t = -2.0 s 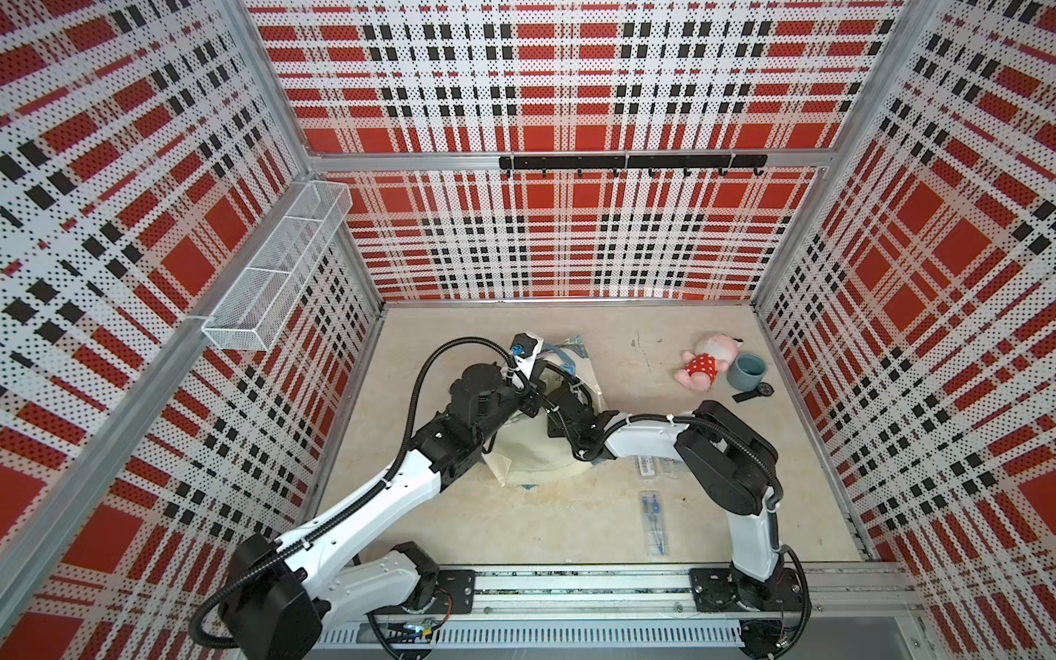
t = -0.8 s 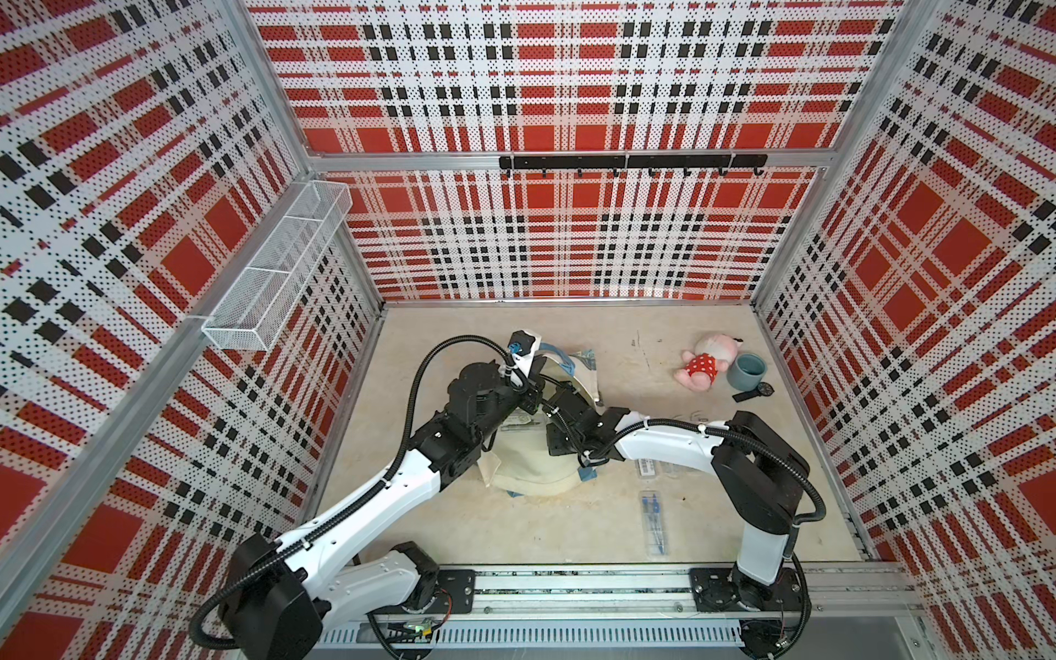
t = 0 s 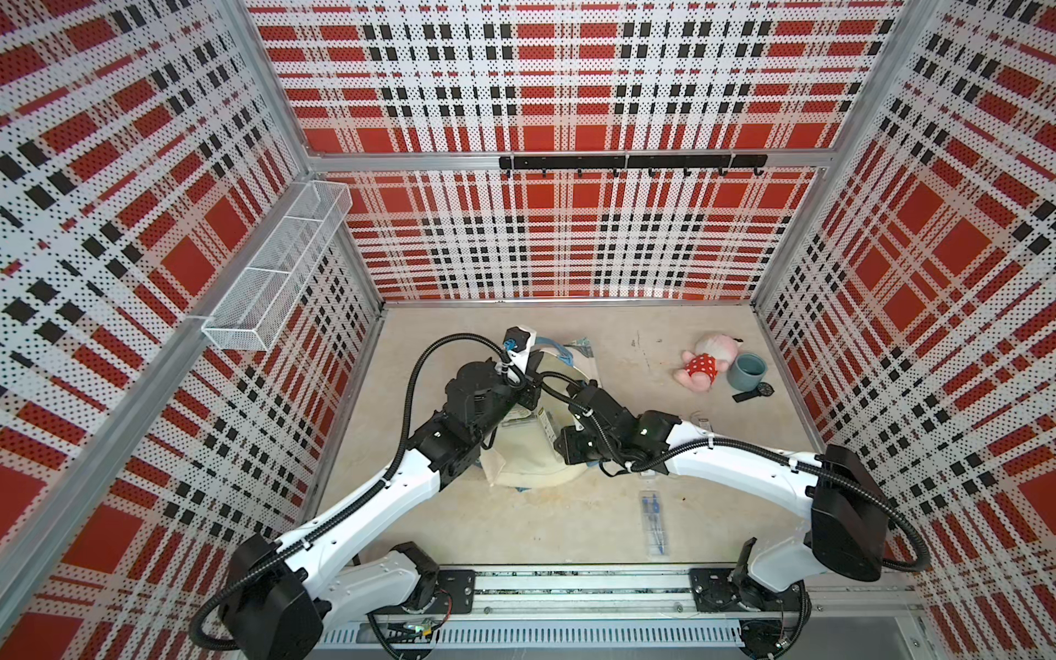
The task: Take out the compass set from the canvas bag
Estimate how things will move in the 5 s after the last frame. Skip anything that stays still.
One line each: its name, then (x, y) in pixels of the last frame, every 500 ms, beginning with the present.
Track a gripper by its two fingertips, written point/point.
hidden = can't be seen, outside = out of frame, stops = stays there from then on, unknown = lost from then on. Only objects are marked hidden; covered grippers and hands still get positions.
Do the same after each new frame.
clear compass set with green parts: (549, 431) (587, 469) (675, 515) stops
robot's right gripper: (555, 447)/(562, 446) (591, 485)/(597, 483) (671, 512)/(680, 513) (679, 524)/(690, 526) (674, 524)/(693, 527) (651, 496)/(670, 497) (547, 462)/(560, 438) (535, 452)/(539, 425) (513, 438)/(516, 413) (516, 425)/(520, 406) (517, 419)/(520, 407)

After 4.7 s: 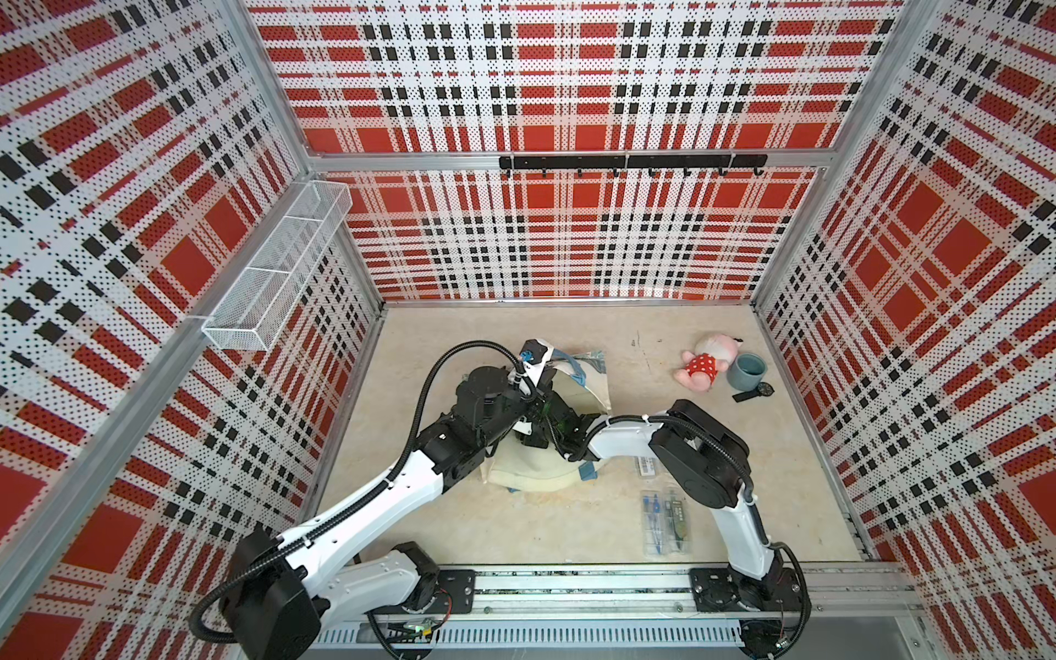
clear compass set with white label: hidden hidden hidden hidden hidden hidden hidden hidden hidden (544, 471) (579, 520)
robot's left gripper: (555, 371)/(555, 371) (554, 371)/(555, 371) (554, 370)/(554, 371) (553, 371)/(554, 371) (551, 369)/(551, 370) (546, 361)/(547, 362) (548, 352)/(549, 352) stops
robot's right gripper: (517, 424)/(521, 407) (517, 415)/(520, 406) (519, 414)/(523, 402) (522, 410)/(526, 399) (524, 410)/(527, 403) (537, 433)/(541, 425) (546, 444)/(550, 436) (553, 447)/(559, 439) (530, 455)/(535, 445) (538, 464)/(544, 453) (615, 486)/(627, 481)

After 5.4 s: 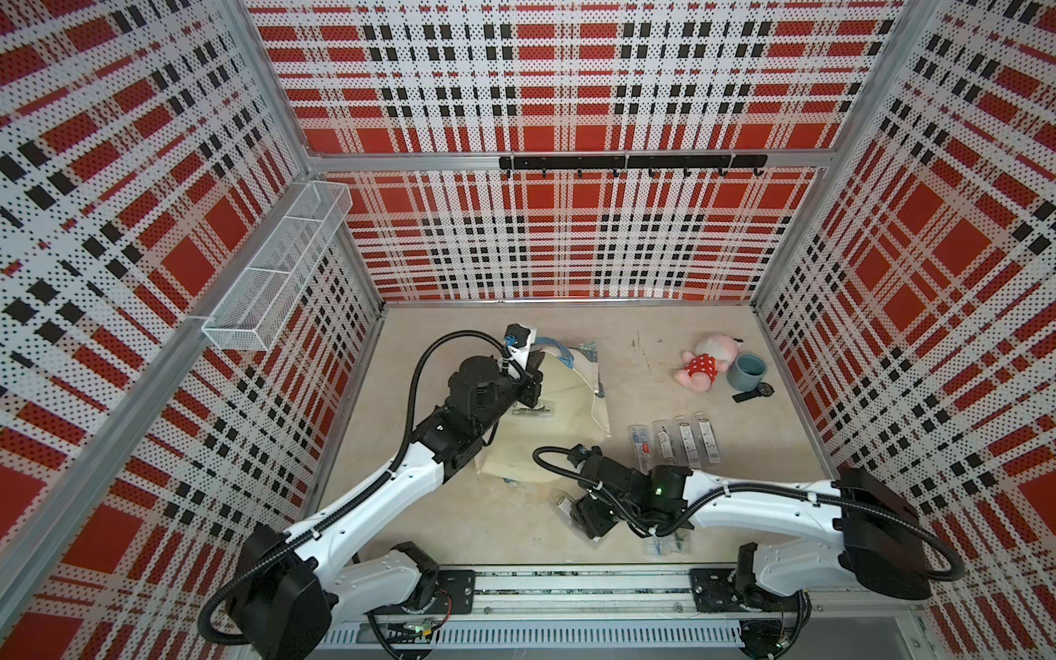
clear compass set with white label: (579, 521) (579, 521) hidden hidden (701, 512) (704, 512) hidden hidden (705, 512) stops
robot's left gripper: (540, 353)/(541, 353) (540, 353)/(541, 353) (540, 353)/(541, 354) (539, 353)/(540, 354) (536, 353)/(537, 354) (535, 352)/(536, 353) (537, 354)/(538, 354) (548, 363)/(549, 363) (554, 369)/(555, 370) stops
robot's right gripper: (573, 516)/(595, 497) (568, 532)/(589, 510) (579, 527)/(596, 514) (635, 508)/(657, 505) (679, 501)/(702, 504) (678, 500)/(709, 503) (644, 482)/(674, 479) (535, 457)/(547, 430) (536, 443)/(545, 413) (529, 423)/(544, 392) (520, 419)/(536, 402)

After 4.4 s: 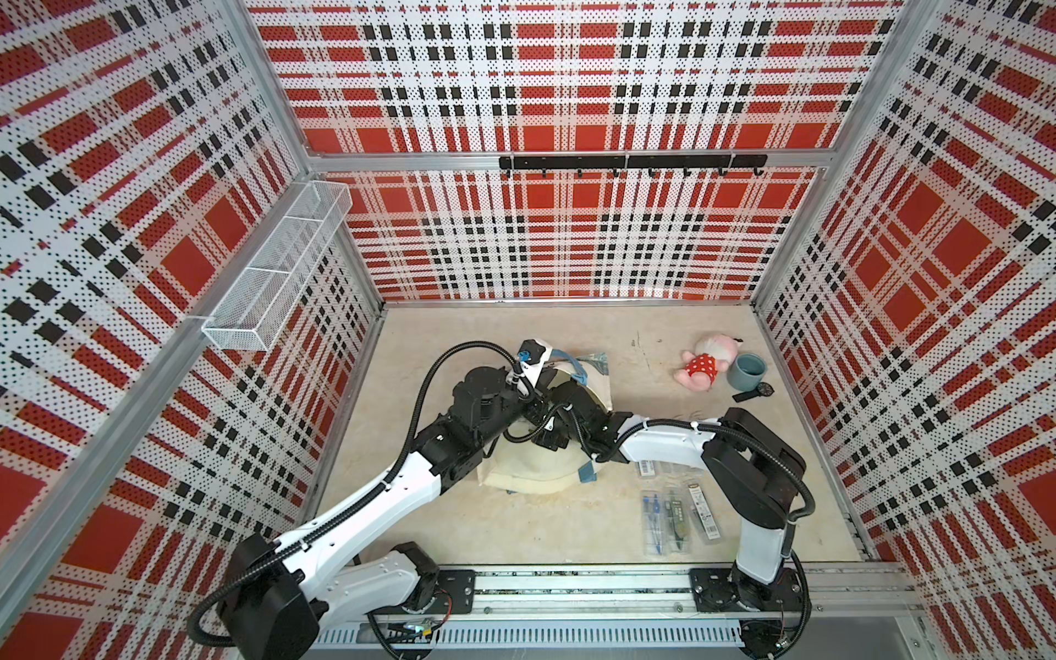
robot's left gripper: (556, 372)/(557, 372) (553, 373)/(554, 374) (555, 375)/(556, 376) (561, 377)/(562, 378) (564, 382)/(564, 383) (563, 384)/(564, 384) (563, 380)/(564, 381) (563, 379)/(563, 380) (568, 385)/(568, 386) (571, 391)/(571, 392) (558, 373)/(559, 373)
robot's right gripper: (532, 428)/(544, 397) (523, 416)/(541, 394) (521, 433)/(531, 423) (530, 428)/(548, 407) (527, 399)/(548, 390) (522, 414)/(538, 409) (530, 438)/(540, 434) (527, 460)/(539, 452) (540, 445)/(560, 420) (527, 441)/(544, 421) (551, 471)/(565, 447)

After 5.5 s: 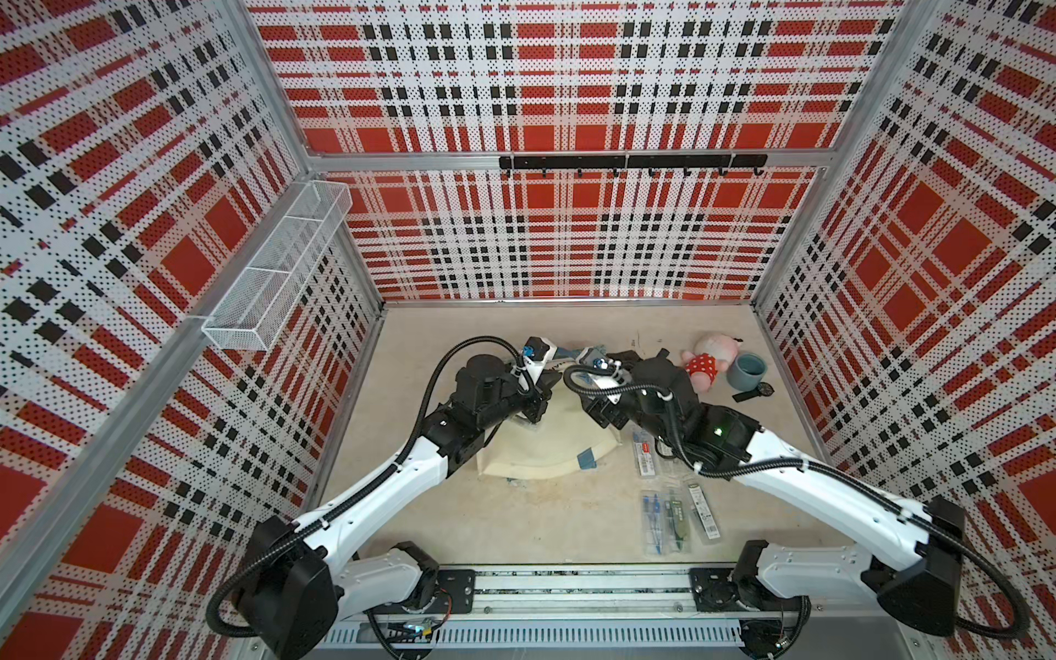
cream canvas bag: (548, 416) (549, 417) (553, 417) (553, 414) (556, 416) (571, 417) (561, 412) stops
rounded clear compass set: hidden hidden hidden hidden hidden hidden hidden hidden hidden (543, 451) (546, 493)
robot's left gripper: (560, 375)/(561, 376) (554, 368)/(571, 383) (524, 372)/(555, 395) (533, 380)/(535, 381) (544, 381)/(545, 382) (554, 382)/(556, 383) (550, 382)/(551, 384) (545, 382)/(547, 383) (544, 382)/(546, 383) (542, 370)/(544, 371) (536, 363)/(538, 364)
robot's right gripper: (577, 394)/(605, 359) (588, 373)/(593, 368) (592, 368)/(596, 365) (585, 379)/(599, 361) (546, 440)/(554, 420) (546, 443)/(559, 423) (530, 422)/(551, 403) (526, 425)/(539, 416) (526, 431)/(538, 423) (542, 453)/(556, 444) (553, 490)/(570, 480)

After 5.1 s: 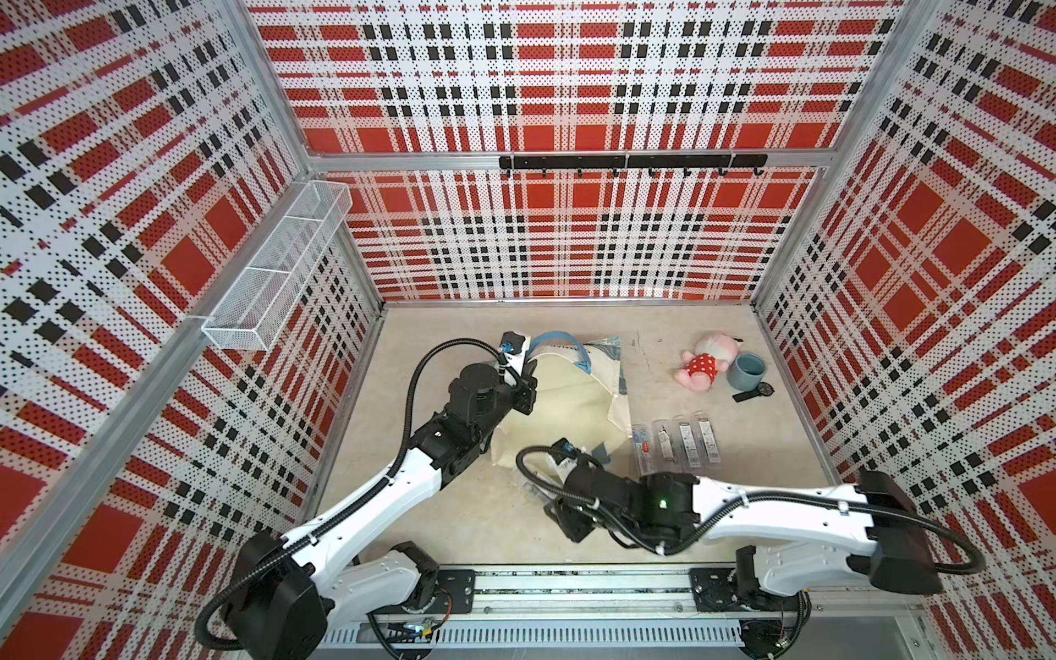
cream canvas bag: (561, 404) (559, 403) (559, 403) (560, 401) (561, 375) (558, 369) (555, 360) (553, 348) (551, 357) (547, 370) (544, 370)
rounded clear compass set: (546, 498) (603, 523) (623, 525) stops
robot's left gripper: (534, 362)/(536, 363) (530, 360)/(532, 361) (529, 360)/(531, 361) (533, 359)/(534, 359) (519, 328)/(521, 327) (521, 339)/(522, 338) (528, 353)/(544, 337) (504, 332)/(533, 315) (512, 335)/(538, 331) (486, 337)/(525, 333) (404, 391)/(443, 377)
robot's right gripper: (549, 506)/(565, 493) (602, 544)/(621, 538) (619, 538)/(639, 537) (612, 518)/(638, 519) (609, 417)/(627, 430) (592, 416)/(594, 418) (583, 332)/(584, 332) (575, 333)/(576, 333) (573, 341)/(581, 342) (588, 337)/(615, 331) (663, 396)/(703, 385)

